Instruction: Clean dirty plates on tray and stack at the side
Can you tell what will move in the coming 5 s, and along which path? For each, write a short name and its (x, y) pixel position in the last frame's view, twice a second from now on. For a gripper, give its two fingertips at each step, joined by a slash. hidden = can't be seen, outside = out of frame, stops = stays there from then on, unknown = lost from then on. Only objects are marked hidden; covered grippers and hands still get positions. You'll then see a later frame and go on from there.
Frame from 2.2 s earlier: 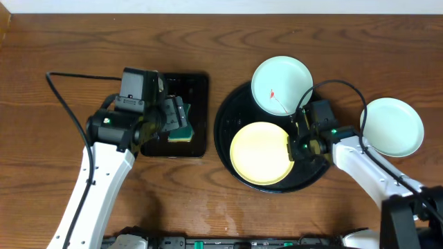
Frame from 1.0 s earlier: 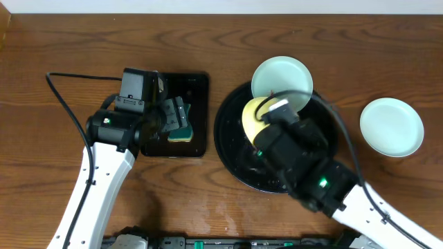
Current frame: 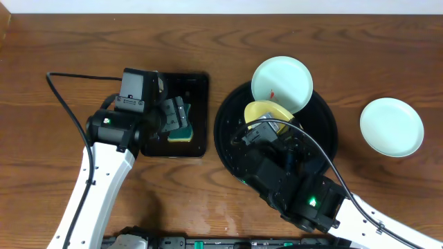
yellow plate: (273, 124) (275, 125) (275, 125) (273, 128) (276, 124) (288, 122) (336, 118) (399, 118) (392, 127) stops
robot's right gripper: (294, 121)/(294, 121) (294, 121)/(294, 121) (295, 120)/(295, 120) (295, 121)/(295, 121) (298, 121)/(298, 121) (305, 120)/(305, 120) (383, 114)/(383, 114) (424, 136)/(428, 143) (357, 89)/(371, 95) (307, 93)/(321, 92) (308, 101)/(308, 101)

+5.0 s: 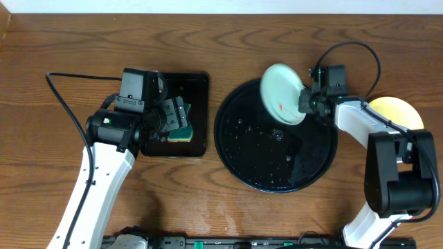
pale green plate: (284, 94) (288, 82) (287, 84) (281, 102) (271, 147) (270, 147) (263, 148) (265, 131) (265, 127) stops
robot's right gripper: (308, 99)/(308, 99) (313, 120)/(313, 120) (307, 95)/(318, 96) (307, 108)/(307, 108) (296, 120)/(303, 121) (292, 161)/(303, 163) (287, 169)/(287, 169) (293, 115)/(302, 112) (286, 147)/(301, 143) (295, 145)/(304, 147) (299, 158)/(306, 159)

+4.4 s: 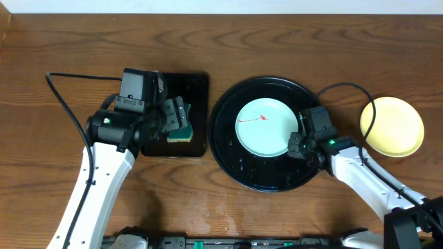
pale green plate: (267, 127) (267, 127) (266, 127) (266, 133) (269, 141) stops
green and yellow sponge: (181, 123) (181, 123) (181, 123) (181, 123) (181, 123) (181, 123) (181, 123) (181, 123) (180, 123) (181, 126) (230, 121)
robot's left gripper: (161, 110)/(191, 105) (161, 110)/(191, 105) (161, 110)/(191, 105) (161, 110)/(191, 105) (161, 110)/(191, 105) (161, 110)/(191, 104) (163, 118)/(190, 113) (181, 121)/(190, 119) (183, 121)/(186, 120) (180, 120)/(182, 120) (235, 116)/(236, 116)
robot's right gripper: (294, 144)/(301, 146) (298, 154)/(304, 155) (288, 140)/(299, 142) (294, 144)/(294, 144) (297, 139)/(303, 138) (298, 140)/(307, 140) (297, 140)/(297, 140) stops

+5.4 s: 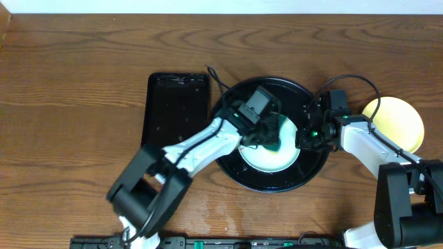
green and yellow sponge: (273, 133) (257, 135) (259, 134) (274, 141) (265, 146) (253, 133) (276, 129) (283, 137) (259, 128) (244, 136) (232, 128)
robot's left gripper: (280, 132)/(281, 132) (254, 138)/(255, 138) (257, 132)/(258, 132) (285, 142)/(286, 142) (273, 153)/(275, 153) (247, 132)/(249, 133) (282, 129)/(283, 129) (290, 137)/(291, 137) (259, 126)/(261, 126) (246, 134)/(247, 133) (237, 120)/(238, 120)

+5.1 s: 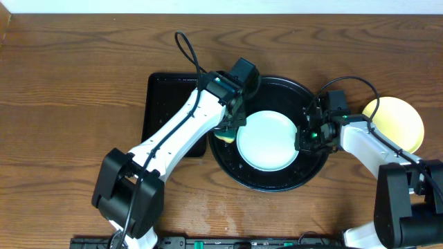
pale green plate: (268, 140) (272, 147) (275, 140) (277, 133) (275, 125) (273, 123) (278, 124) (283, 130) (284, 133) (280, 130) (275, 125)
green and yellow sponge: (229, 126) (171, 113) (172, 119) (172, 124) stops
robot's left gripper: (232, 119)/(234, 119) (172, 106)/(175, 105) (166, 111)/(187, 104) (150, 114)/(180, 104) stops
robot's right gripper: (298, 145)/(298, 145) (304, 148)/(304, 148) (310, 125)/(310, 125) (302, 124)/(302, 124) (301, 121)/(301, 121) (296, 118)/(296, 118) (299, 117)/(299, 117) (296, 119)/(296, 119) (292, 118)/(292, 118) (288, 118)/(288, 118) (287, 117)/(287, 117)

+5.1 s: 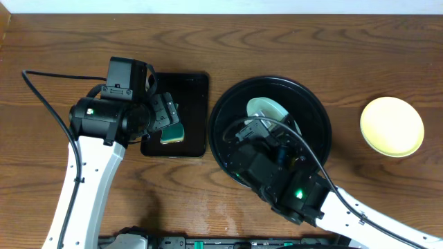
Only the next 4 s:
pale green plate: (274, 124) (299, 116) (389, 111) (392, 126) stops
robot's right gripper: (290, 117)/(290, 117) (336, 115)/(336, 115) (418, 132)/(418, 132) (407, 120)/(418, 136) (316, 104)/(345, 106) (291, 133)/(320, 127) (315, 151)/(354, 135) (312, 153)/(350, 142) (307, 150)/(343, 138)

